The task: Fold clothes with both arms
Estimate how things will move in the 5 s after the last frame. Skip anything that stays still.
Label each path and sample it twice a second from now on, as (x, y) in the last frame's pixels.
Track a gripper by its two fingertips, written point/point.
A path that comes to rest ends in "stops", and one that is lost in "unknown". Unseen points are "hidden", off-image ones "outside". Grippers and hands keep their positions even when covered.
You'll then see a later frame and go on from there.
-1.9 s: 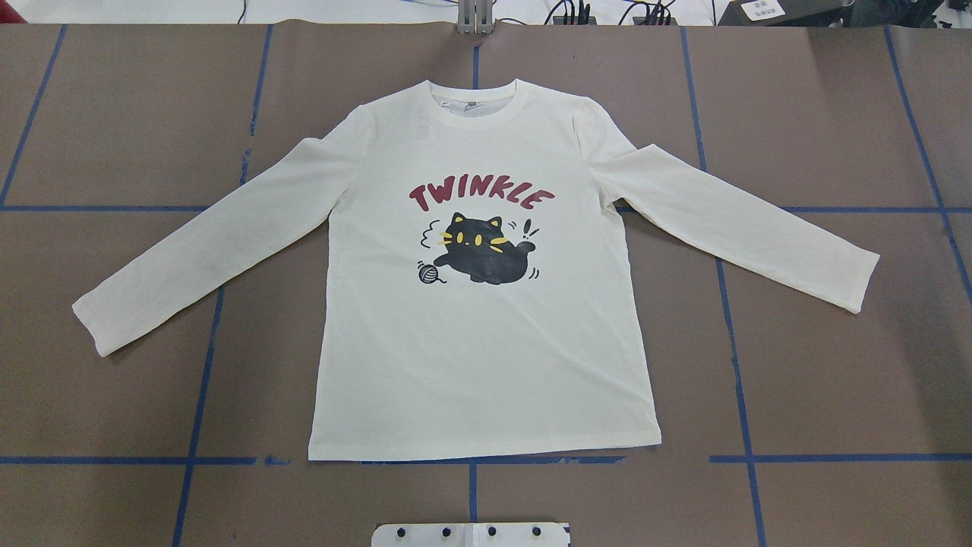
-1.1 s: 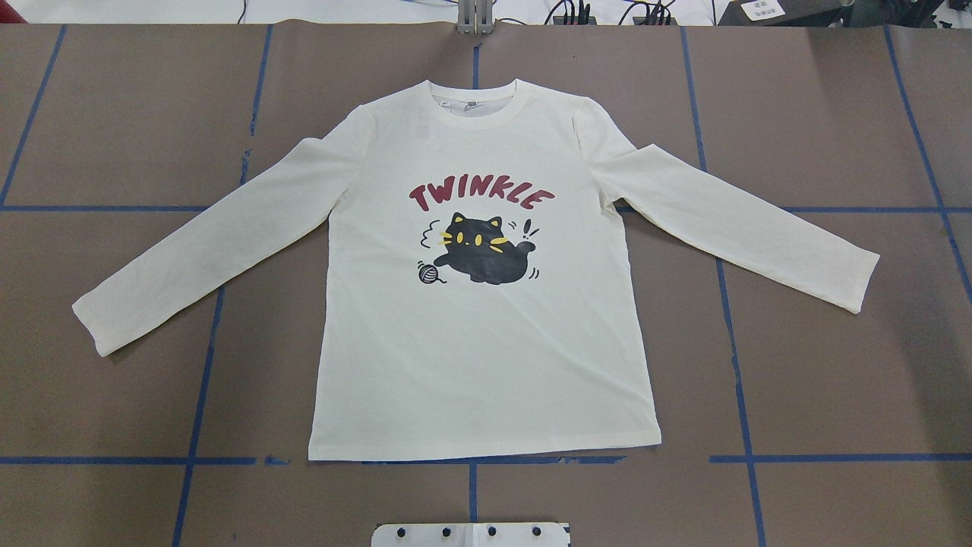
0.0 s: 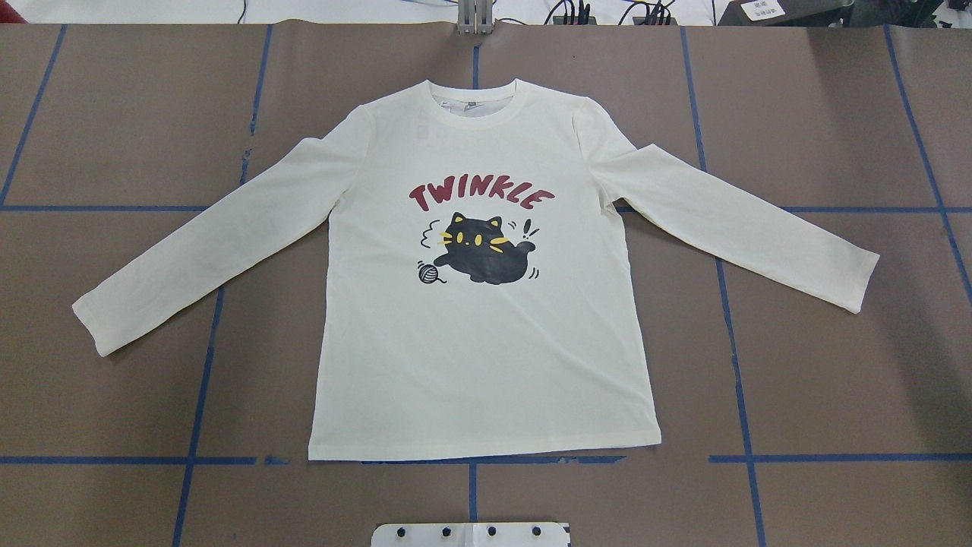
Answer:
robot's right gripper: outside outside (905, 244)/(947, 244) (868, 257)/(901, 255) (846, 242)/(875, 240) (852, 247)/(881, 245) (856, 249)/(882, 247) (857, 252)/(883, 251) (858, 254)/(875, 253) (854, 242)/(855, 242) (806, 190)/(807, 190)

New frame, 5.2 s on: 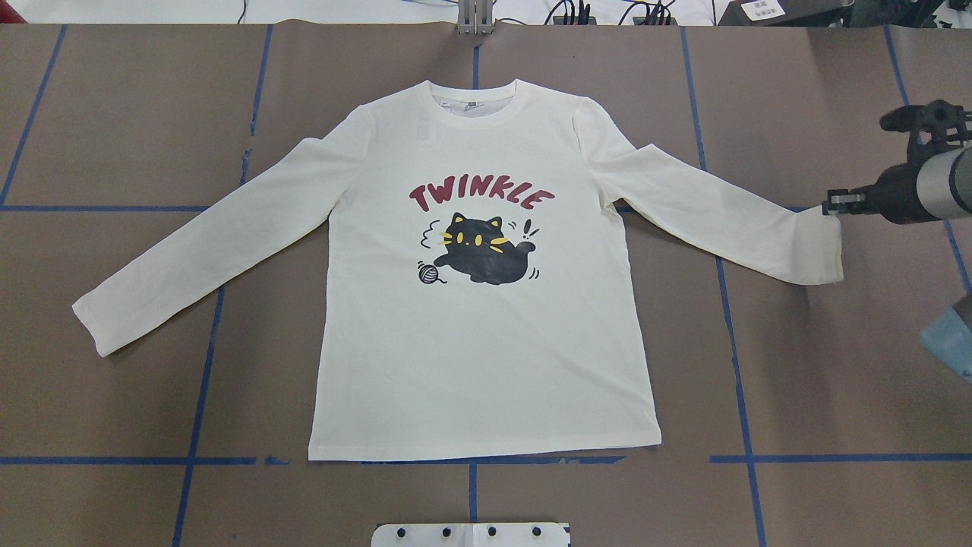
white long-sleeve shirt with cat print: (472, 267) (460, 268) (450, 269) stops
robot's left gripper: outside outside outside outside outside outside outside outside/(15, 207) (23, 258)/(68, 283) (68, 307)/(112, 330) (81, 325)/(123, 349)
robot's right gripper: (777, 163)/(778, 163) (637, 76)/(638, 76) (473, 79)/(474, 79) (387, 125)/(388, 125) (339, 126)/(362, 130) (311, 92)/(375, 104) (409, 35)/(478, 40) (619, 46)/(686, 33) (785, 88)/(844, 68) (835, 114)/(894, 93) (839, 116)/(898, 96)

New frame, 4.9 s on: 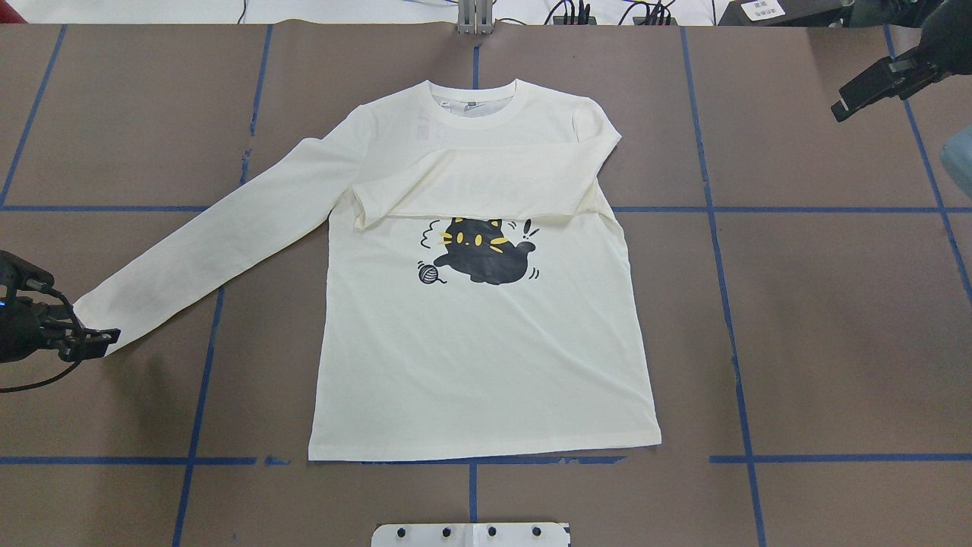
white long-sleeve shirt with cat print: (443, 272) (444, 272) (447, 271) (450, 271) (455, 271) (463, 272) (472, 273) stops
robot's left gripper: (78, 322)/(122, 346) (87, 330)/(121, 349) (94, 335)/(112, 345) (110, 330)/(111, 330) (154, 230)/(155, 231) (257, 132)/(258, 133) (406, 78)/(407, 78) (520, 142)/(521, 142) (549, 186)/(550, 186) (563, 193)/(586, 200) (499, 173)/(553, 189)
robot's right gripper: (838, 116)/(897, 96) (840, 116)/(899, 96) (840, 116)/(899, 96) (846, 122)/(904, 102) (859, 132)/(918, 114) (864, 132)/(924, 114) (868, 127)/(929, 110) (876, 122)/(937, 106) (877, 122)/(938, 105) (875, 120)/(937, 103) (833, 112)/(891, 92)

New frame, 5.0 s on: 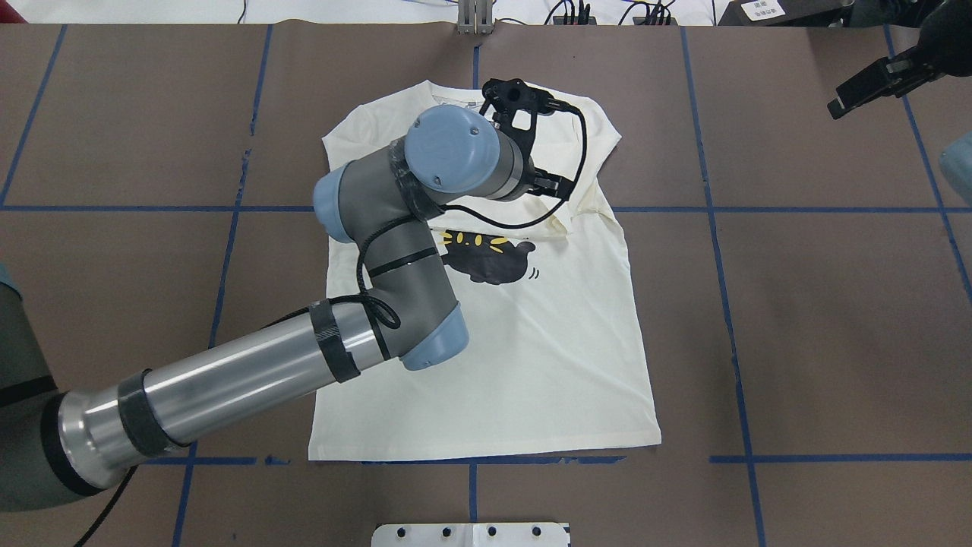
robot's left gripper: (497, 172)/(552, 188) (369, 142)/(422, 167) (250, 134)/(301, 167) (231, 138)/(283, 172) (224, 147)/(277, 178) (221, 145)/(276, 174) (218, 146)/(273, 174) (213, 152)/(269, 179) (213, 161)/(268, 186) (218, 165)/(273, 187) (241, 196)/(298, 208)
robot's right gripper: (832, 112)/(890, 92) (729, 124)/(788, 105) (615, 148)/(672, 139) (535, 154)/(588, 149) (528, 160)/(580, 153) (518, 186)/(564, 177) (526, 200)/(561, 189) (552, 179)/(554, 178) (574, 155)/(576, 154) (588, 154)/(621, 135) (603, 177)/(662, 163)

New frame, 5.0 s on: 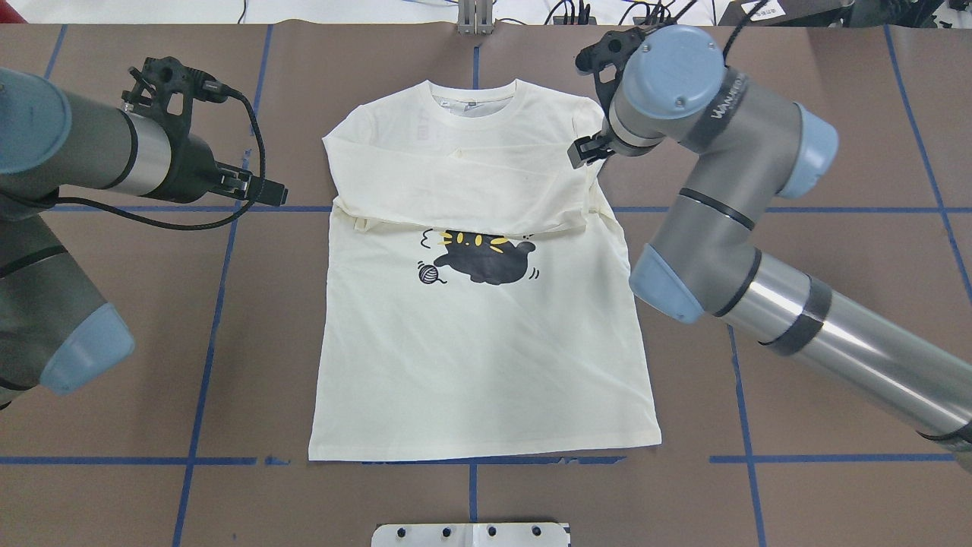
robot's left gripper: (242, 196)/(299, 209) (257, 280)/(317, 279) (300, 373)/(343, 357) (301, 421)/(334, 408) (299, 442)/(332, 430) (301, 446)/(330, 436) (303, 451)/(331, 442) (305, 453)/(330, 445) (308, 462)/(332, 455) (320, 460)/(321, 460) (308, 462)/(329, 456)
robot's right gripper: (604, 178)/(663, 165) (630, 255)/(688, 263) (641, 318)/(691, 341) (641, 328)/(688, 353) stops

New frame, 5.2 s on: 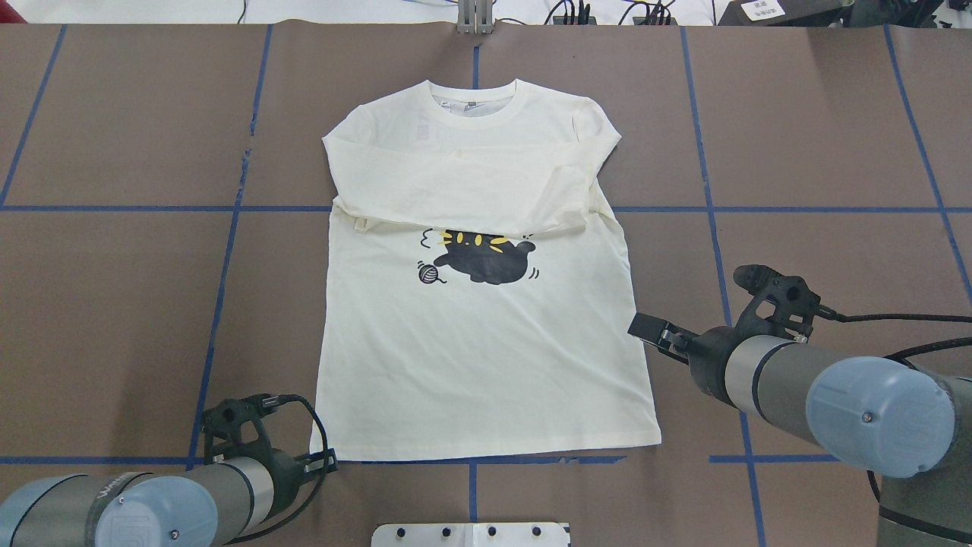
white long-sleeve shirt with cat print: (478, 275) (478, 275) (478, 275) (478, 275) (478, 275) (478, 275) (478, 275) (478, 275) (478, 275) (478, 275) (483, 294)
robot's left gripper: (308, 462)/(328, 456) (311, 458)/(325, 454) (309, 452)/(325, 448) (316, 449)/(318, 449) (320, 441)/(321, 441) (322, 427)/(323, 426) (320, 421)/(321, 421) (318, 418)/(319, 418) (317, 417)/(318, 417) (316, 418)/(317, 417) (276, 462)/(278, 461)
robot's right gripper: (635, 327)/(690, 355) (634, 329)/(689, 356) (634, 329)/(689, 357) (634, 331)/(688, 358) (636, 361)/(682, 386) (636, 403)/(674, 423) (638, 430)/(670, 446) (642, 432)/(666, 444) (654, 438)/(655, 438) (654, 423)/(655, 423) (688, 453)/(689, 453)

